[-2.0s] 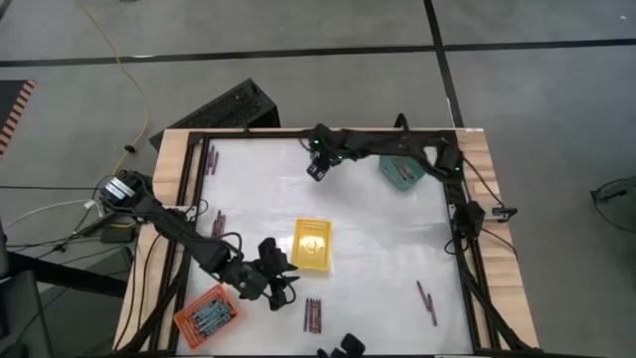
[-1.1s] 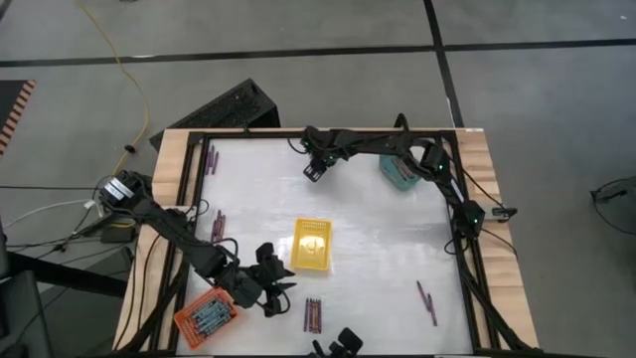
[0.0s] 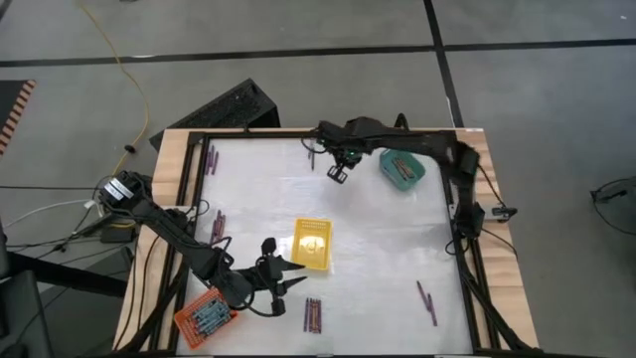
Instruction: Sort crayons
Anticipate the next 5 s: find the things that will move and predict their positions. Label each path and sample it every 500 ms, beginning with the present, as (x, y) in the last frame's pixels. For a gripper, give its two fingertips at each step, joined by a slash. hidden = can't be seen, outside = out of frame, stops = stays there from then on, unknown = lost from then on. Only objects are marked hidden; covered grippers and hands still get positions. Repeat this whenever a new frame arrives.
light blue crayon: hidden (340, 183) (327, 259) (328, 264) (328, 267) (327, 270) (329, 278) (335, 302) hidden hidden hidden
left gripper: (305, 266)/(307, 276) (310, 259)/(312, 271) (318, 249)/(318, 262) (326, 260)/(325, 273) (326, 265)/(325, 272) (326, 267)/(325, 273) (326, 270)/(326, 273) (325, 271)/(325, 275) (317, 276)/(316, 285) (308, 281)/(306, 294) (304, 287)/(302, 299)
right gripper: (332, 156)/(335, 159) (350, 187)/(349, 191) (329, 256)/(328, 261) (327, 261)/(327, 266) (326, 264)/(326, 268) (325, 266)/(325, 271) (324, 267)/(325, 273) (326, 270)/(327, 274) (335, 288)/(336, 295) (344, 305)/(346, 316) (345, 308)/(346, 313)

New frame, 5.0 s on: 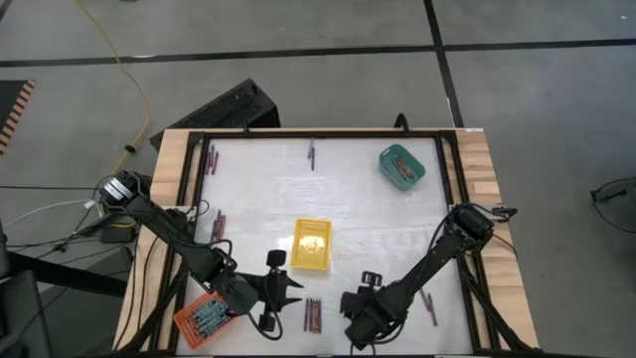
light blue crayon: hidden (349, 310) (350, 304) (354, 301) (348, 296) (343, 290) (337, 284) (327, 277) (326, 277) (305, 278) hidden
left gripper: (304, 287)/(302, 299) (304, 287)/(302, 299) (305, 287)/(303, 299) (306, 287)/(304, 299) (313, 286)/(311, 299) (320, 284)/(318, 298) (326, 281)/(324, 296) (328, 276)/(326, 288) (328, 276)/(327, 283) (312, 276)/(311, 282) (242, 287)/(240, 293)
right gripper: (345, 308)/(346, 313) (347, 307)/(347, 312) (348, 301)/(348, 306) (351, 298)/(351, 303) (348, 292)/(348, 298) (344, 286)/(344, 292) (340, 280)/(340, 286) (330, 274)/(329, 279) (331, 273)/(330, 279) (335, 261)/(333, 275) (344, 244)/(342, 262)

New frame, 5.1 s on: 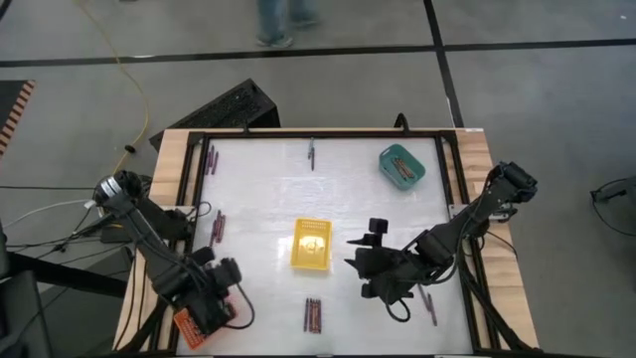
left gripper: (227, 289)/(225, 295) (214, 311)/(214, 317) (214, 310)/(217, 316) (214, 310)/(221, 316) (234, 277)/(239, 284) (283, 197)/(281, 205) (301, 150)/(293, 159) (312, 145)/(301, 146) (314, 146)/(302, 145) stops
right gripper: (346, 242)/(344, 260) (349, 237)/(346, 253) (350, 237)/(347, 253) (350, 237)/(348, 253) (356, 241)/(354, 256) (369, 248)/(366, 262) (375, 253)/(372, 268) stops

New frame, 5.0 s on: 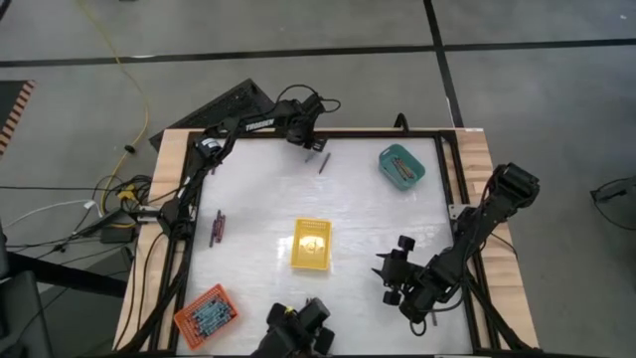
light blue crayon: (312, 154) (309, 153) (309, 153) (309, 153) (312, 155) (335, 161) (320, 206) (251, 312) (213, 345) (204, 347) (202, 347)
dark purple crayon: (325, 163) (332, 167) (340, 170) (346, 173) (352, 175) (355, 177) stops
left gripper: (316, 149)/(303, 145) (317, 151)/(305, 145) (314, 153)/(305, 148) (312, 152)/(308, 150) (314, 154)/(310, 152) (330, 156)/(327, 158) (312, 198)/(310, 202) (246, 299)/(243, 301) (211, 335)/(207, 337) (204, 338)/(200, 340) (203, 338)/(199, 340)
right gripper: (376, 255)/(371, 268) (376, 255)/(372, 268) (377, 260)/(373, 274) (377, 260)/(373, 274) (377, 259)/(373, 274) (376, 259)/(372, 273) (374, 255)/(370, 269) (370, 246)/(366, 259) (366, 242)/(362, 256) (361, 247)/(358, 262) (357, 254)/(355, 268)

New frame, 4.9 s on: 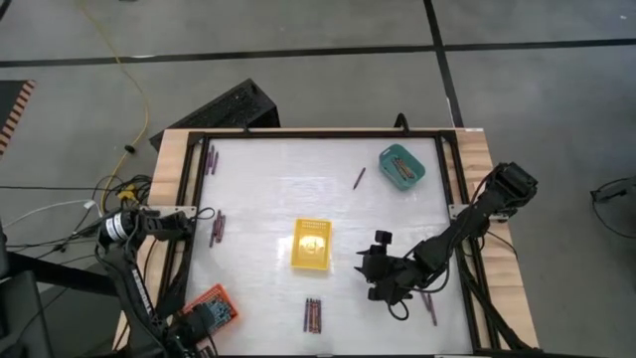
light blue crayon: (202, 347) hidden hidden hidden hidden (209, 321) stops
left gripper: (203, 339)/(199, 341) (207, 332)/(201, 334) (213, 324)/(203, 328) (240, 305)/(233, 311) (267, 285)/(262, 295) (289, 270)/(286, 281) stops
right gripper: (356, 253)/(354, 267) (363, 259)/(362, 272) (387, 260)/(387, 271) (399, 269)/(398, 281) (412, 279)/(409, 291) (422, 288)/(418, 298) (420, 290)/(418, 297) (413, 289)/(411, 294) (396, 290)/(394, 295) (390, 288)/(388, 293) (387, 287)/(385, 292)

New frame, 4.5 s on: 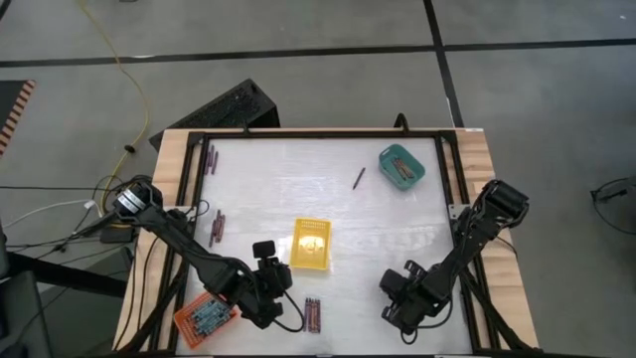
mauve crayon: hidden hidden hidden hidden hidden (333, 252) (316, 243) (312, 242) (309, 247) (306, 244) (304, 242)
left gripper: (288, 271)/(285, 283) (288, 272)/(285, 284) (288, 272)/(285, 284) (288, 272)/(285, 284) (288, 273)/(285, 285) (282, 281)/(279, 292) (279, 283)/(277, 294) (280, 282)/(278, 293) (280, 282)/(278, 293) (286, 276)/(286, 287) (295, 270)/(295, 282)
right gripper: (390, 288)/(388, 293) (387, 287)/(385, 292) (384, 285)/(383, 290) (381, 283)/(380, 288) (360, 273)/(360, 278) (324, 251)/(325, 255) (312, 242)/(313, 246) (309, 243)/(311, 246) (307, 243)/(313, 248) (346, 267)/(350, 276) (386, 290)/(389, 301)

